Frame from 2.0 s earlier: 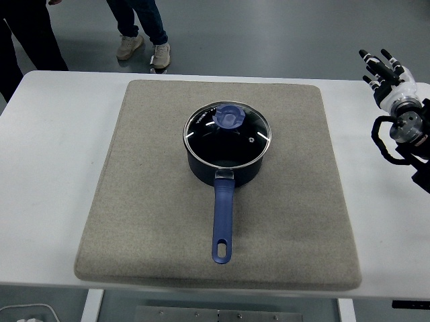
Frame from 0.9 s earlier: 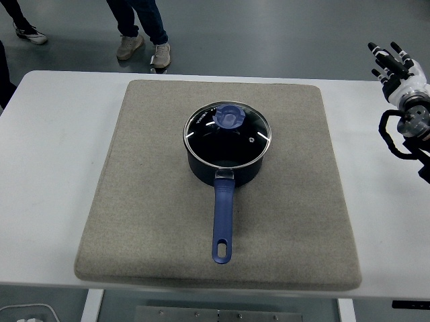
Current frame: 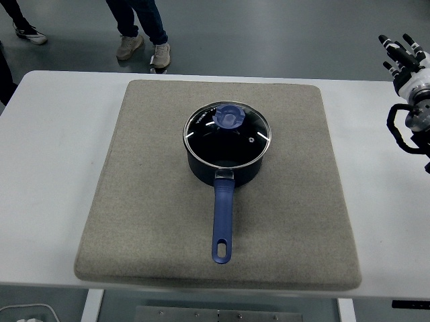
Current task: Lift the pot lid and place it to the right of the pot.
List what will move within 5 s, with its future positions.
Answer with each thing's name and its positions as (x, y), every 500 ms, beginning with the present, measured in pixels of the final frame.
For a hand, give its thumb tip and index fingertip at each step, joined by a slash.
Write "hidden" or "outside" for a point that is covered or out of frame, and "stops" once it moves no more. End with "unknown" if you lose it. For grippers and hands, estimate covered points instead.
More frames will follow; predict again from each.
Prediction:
white and black robot hand: (381, 37)/(405, 36) (380, 37)/(404, 36) (390, 34)/(415, 32) (408, 26)/(426, 24) outside outside outside outside outside outside outside

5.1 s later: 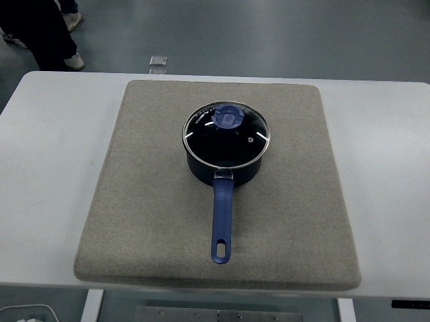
white and black robot hand: outside (302, 34)/(255, 0) (282, 61)/(234, 14) (266, 87)/(219, 49) (257, 113)/(210, 82) (255, 126)/(202, 99) (254, 129)/(202, 102) (250, 132)/(199, 106) (247, 133)/(197, 107) (241, 136)/(195, 111) (237, 137)/(194, 114)

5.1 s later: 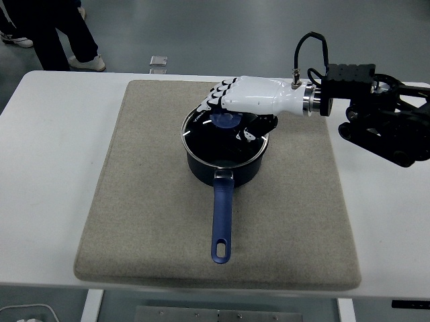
white and black robot hand: (236, 138)/(193, 115) (231, 138)/(192, 116) (231, 137)/(194, 116) (230, 137)/(192, 113) (233, 138)/(203, 125) (227, 125)/(212, 121) (223, 121)/(209, 118) (220, 113)/(210, 116) (217, 103)/(203, 102) (218, 114)/(185, 92) (230, 131)/(184, 98)

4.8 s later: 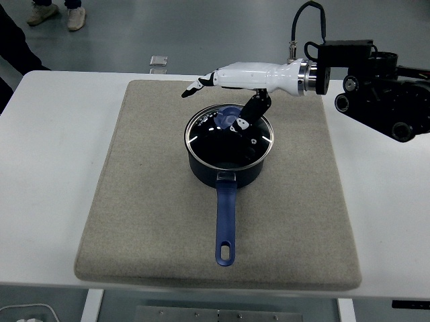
glass lid with blue knob: (229, 137) (229, 137) (229, 137) (228, 136) (227, 136) (229, 138) (228, 133) (239, 117) (266, 101) (288, 101) (305, 107)
white and black robot hand: (229, 130)/(183, 96) (232, 133)/(185, 101) (240, 133)/(192, 104) (244, 134)/(200, 112) (242, 135)/(209, 119) (245, 135)/(211, 121) (244, 129)/(210, 115) (252, 113)/(223, 100) (273, 97)/(251, 87) (296, 97)/(276, 87) (312, 103)/(293, 93)

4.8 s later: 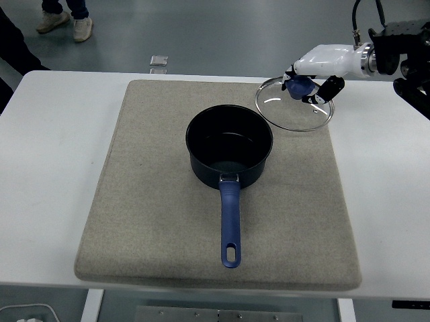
glass lid with blue knob: (294, 103) (318, 112) (333, 118) (333, 127) (330, 137) (324, 144) (319, 148) (313, 151) (310, 153) stops
white and black robot hand: (302, 99)/(283, 89) (325, 108)/(306, 99) (339, 114)/(320, 105) (339, 123)/(320, 114) (337, 132)/(318, 123) (331, 140)/(311, 130) (326, 144)/(306, 134) (326, 152)/(296, 127) (329, 136)/(293, 99) (302, 34)/(304, 17) (322, 2)/(348, 0)

